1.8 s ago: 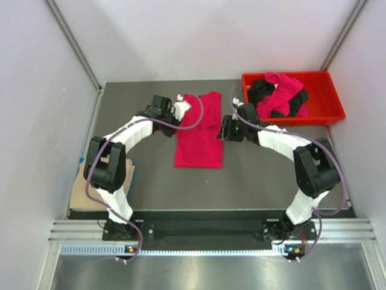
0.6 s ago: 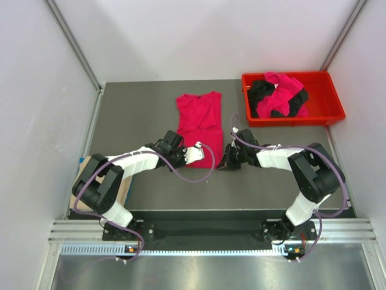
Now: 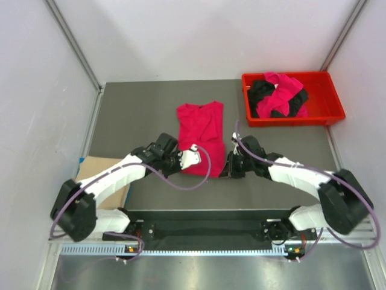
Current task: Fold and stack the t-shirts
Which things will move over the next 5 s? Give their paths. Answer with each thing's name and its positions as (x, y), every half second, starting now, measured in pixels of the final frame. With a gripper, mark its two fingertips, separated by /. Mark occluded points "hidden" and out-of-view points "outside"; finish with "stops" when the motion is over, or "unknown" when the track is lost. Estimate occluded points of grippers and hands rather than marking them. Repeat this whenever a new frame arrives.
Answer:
red t-shirt: (201, 140) (197, 160) (197, 155) (197, 150) (196, 147) stops
robot's left gripper: (177, 171)/(177, 171) (165, 184)/(165, 184) (170, 144)/(170, 144) (178, 129)/(178, 129) (171, 119)/(176, 125) (163, 123)/(170, 126) (171, 126)/(178, 127) (169, 122)/(176, 124) (161, 124)/(173, 124) (170, 143)/(178, 142) (180, 144)/(180, 144)
robot's right gripper: (220, 176)/(220, 176) (220, 191)/(220, 191) (220, 153)/(220, 153) (222, 139)/(223, 139) (219, 129)/(228, 132) (218, 133)/(229, 136) (216, 133)/(225, 136) (218, 128)/(226, 130) (223, 133)/(233, 136) (226, 137)/(237, 140) (227, 134)/(237, 136)

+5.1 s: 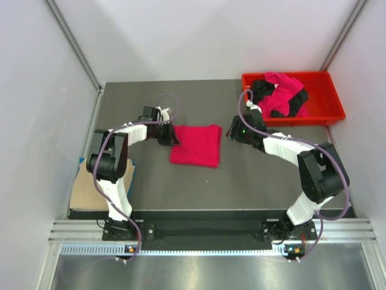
red t-shirt: (195, 146) (179, 155) (159, 172) (137, 180) (122, 180) (113, 178) (110, 180) (105, 180) (103, 180) stops
robot's left gripper: (180, 144)/(180, 144) (160, 156)/(160, 156) (142, 168)/(142, 168) (125, 168)/(125, 168) (108, 165)/(108, 165) (98, 160)/(98, 160) (87, 171)/(87, 171) (79, 176)/(79, 176) (67, 172)/(80, 180) (78, 159)/(78, 159) (78, 170)/(78, 170)
robot's right gripper: (227, 135)/(238, 137) (229, 137)/(239, 139) (229, 137)/(240, 139) (230, 136)/(241, 138) (233, 137)/(243, 139) stops

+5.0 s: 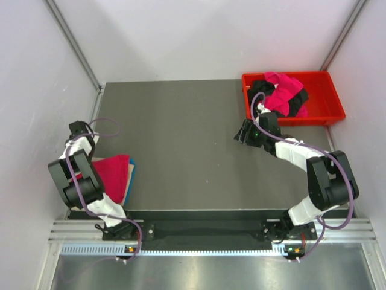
robot's left gripper: (78, 169)/(78, 169) (91, 142)/(103, 146) (117, 153)/(126, 158) (123, 160)/(123, 160) (127, 159)/(130, 160) (101, 143)/(116, 146) (95, 171)/(95, 171) (79, 178)/(79, 178) (72, 178)/(72, 178) (82, 165)/(82, 165) (75, 166)/(81, 166)
robot's right gripper: (236, 137)/(246, 140) (236, 138)/(247, 140) (236, 139)/(247, 141) (237, 139)/(247, 142) (237, 139)/(247, 141) (237, 139)/(247, 141) (236, 140)/(247, 142) (238, 140)/(248, 142) (239, 140)/(250, 142) (239, 140)/(250, 142) (243, 136)/(254, 138)

